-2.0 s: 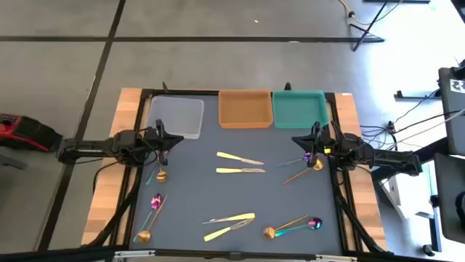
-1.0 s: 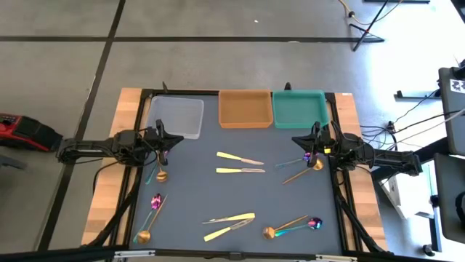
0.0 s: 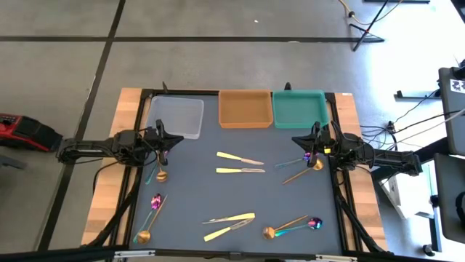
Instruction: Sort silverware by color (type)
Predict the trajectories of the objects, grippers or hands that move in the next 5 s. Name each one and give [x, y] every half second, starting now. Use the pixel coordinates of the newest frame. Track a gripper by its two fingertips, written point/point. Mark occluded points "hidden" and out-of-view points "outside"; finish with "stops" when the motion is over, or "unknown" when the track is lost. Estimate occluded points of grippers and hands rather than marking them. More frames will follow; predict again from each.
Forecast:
yellow-handled knife: [239, 158] [239, 158] [239, 158] [239, 158] [239, 158] [238, 158] [237, 159] [236, 159] [236, 155] [238, 136] [242, 112]
robot's right gripper: [292, 139]/[292, 139] [292, 139]/[292, 139] [294, 134]/[294, 134] [277, 135]/[277, 135] [248, 142]/[248, 142] [234, 157]/[235, 151] [231, 158]/[232, 153] [231, 160]/[232, 155] [231, 159]/[231, 158] [232, 142]/[232, 141] [241, 106]/[241, 104]

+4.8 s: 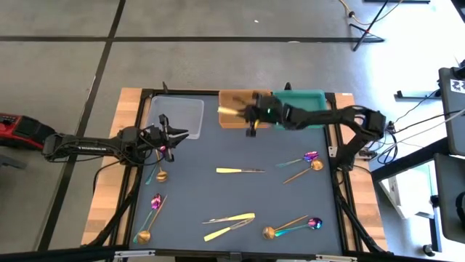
yellow-handled knife: [239, 170] [239, 170] [239, 170] [239, 170] [239, 170] [239, 170] [238, 170] [238, 170] [239, 167] [243, 141] [249, 111]
robot's right gripper: [236, 113]/[237, 111] [242, 108]/[243, 106] [242, 109]/[243, 106] [236, 127]/[237, 120] [231, 169]/[230, 161] [227, 173]/[227, 166] [226, 173]/[226, 168] [226, 171]/[226, 169] [227, 170]/[227, 168] [230, 141]/[230, 139] [238, 110]/[238, 108]

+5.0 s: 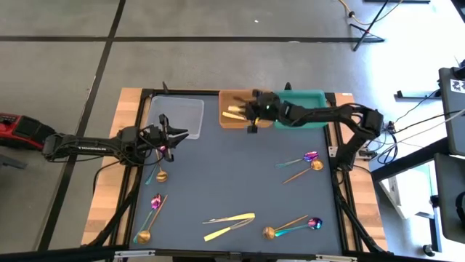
yellow-handled knife: [232, 218] [232, 218] [232, 218] [232, 218] [232, 218] [231, 218] [227, 205] [225, 151] [237, 118] [246, 107] [249, 108]
robot's left gripper: [188, 131]/[188, 134] [188, 131]/[188, 134] [189, 137]/[189, 141] [193, 156]/[192, 160] [192, 158]/[192, 161] [192, 158]/[192, 161] [192, 158]/[192, 161] [192, 145]/[192, 148] [196, 150]/[196, 153] [198, 153]/[198, 156] [213, 174]/[213, 176]
robot's right gripper: [238, 110]/[238, 108] [235, 102]/[236, 100] [230, 128]/[230, 119] [234, 196]/[231, 187] [238, 224]/[236, 215] [237, 217]/[236, 213] [234, 204]/[234, 202] [232, 151]/[232, 149] [245, 107]/[245, 105] [246, 109]/[247, 106] [239, 140]/[239, 132]

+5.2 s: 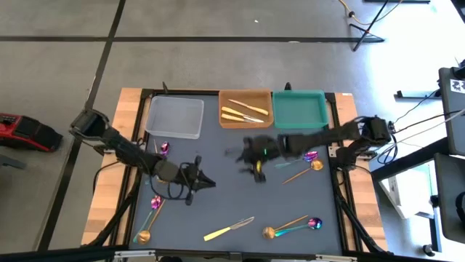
yellow-handled knife: [227, 229] [227, 229] [227, 229] [227, 229] [227, 229] [231, 216] [236, 185] [240, 142] [245, 109] stops
robot's left gripper: [216, 186]/[216, 187] [217, 222]/[217, 223] [200, 236]/[200, 237] [199, 235]/[198, 237] [201, 233]/[200, 234] [200, 234]/[200, 235] [197, 230]/[197, 231] [193, 193]/[192, 194] [198, 155]/[198, 156] [200, 136]/[201, 140] [194, 133]/[197, 138]
robot's right gripper: [238, 171]/[236, 163] [238, 224]/[235, 215] [222, 239]/[219, 229] [220, 234]/[218, 225] [221, 228]/[220, 227] [224, 224]/[223, 223] [226, 190]/[226, 188] [229, 141]/[229, 139] [237, 107]/[237, 105] [240, 106]/[241, 101] [237, 124]/[236, 115]

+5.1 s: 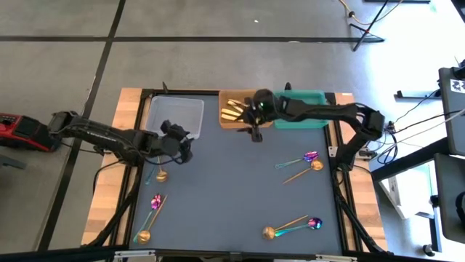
gold spoon: [160, 167] [160, 167] [160, 167] [160, 167] [163, 166] [168, 160] [172, 149] [172, 132] [170, 125] stops
robot's left gripper: [190, 134]/[193, 139] [167, 158]/[172, 162] [160, 163]/[165, 166] [159, 166]/[164, 170] [164, 168]/[165, 168] [163, 166]/[163, 166] [172, 149]/[173, 149] [168, 126]/[168, 127] [166, 118]/[167, 120] [171, 134]/[173, 138] [165, 153]/[168, 157]
robot's right gripper: [237, 130]/[236, 121] [241, 147]/[238, 138] stops

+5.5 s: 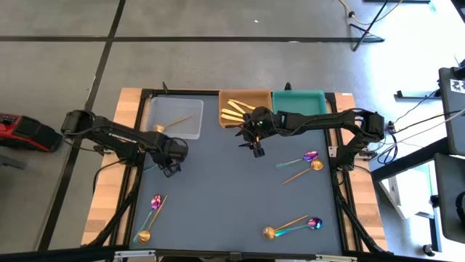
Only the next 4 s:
iridescent spoon: [167, 160] [167, 161] [186, 149] [204, 135] [209, 130] stops
robot's left gripper: [163, 161]/[165, 164] [164, 163]/[164, 164] [187, 147]/[187, 147] [213, 131]/[213, 131] [216, 127]/[217, 128] [217, 126]/[218, 127] [218, 127]/[218, 127] [218, 128]/[219, 129] [216, 128]/[218, 131]
robot's right gripper: [238, 146]/[236, 137] [238, 145]/[236, 136] [244, 146]/[242, 137] [237, 143]/[236, 133] [228, 133]/[229, 121] [222, 128]/[227, 112] [223, 124]/[225, 118] [224, 121]/[224, 121] [228, 117]/[228, 117]

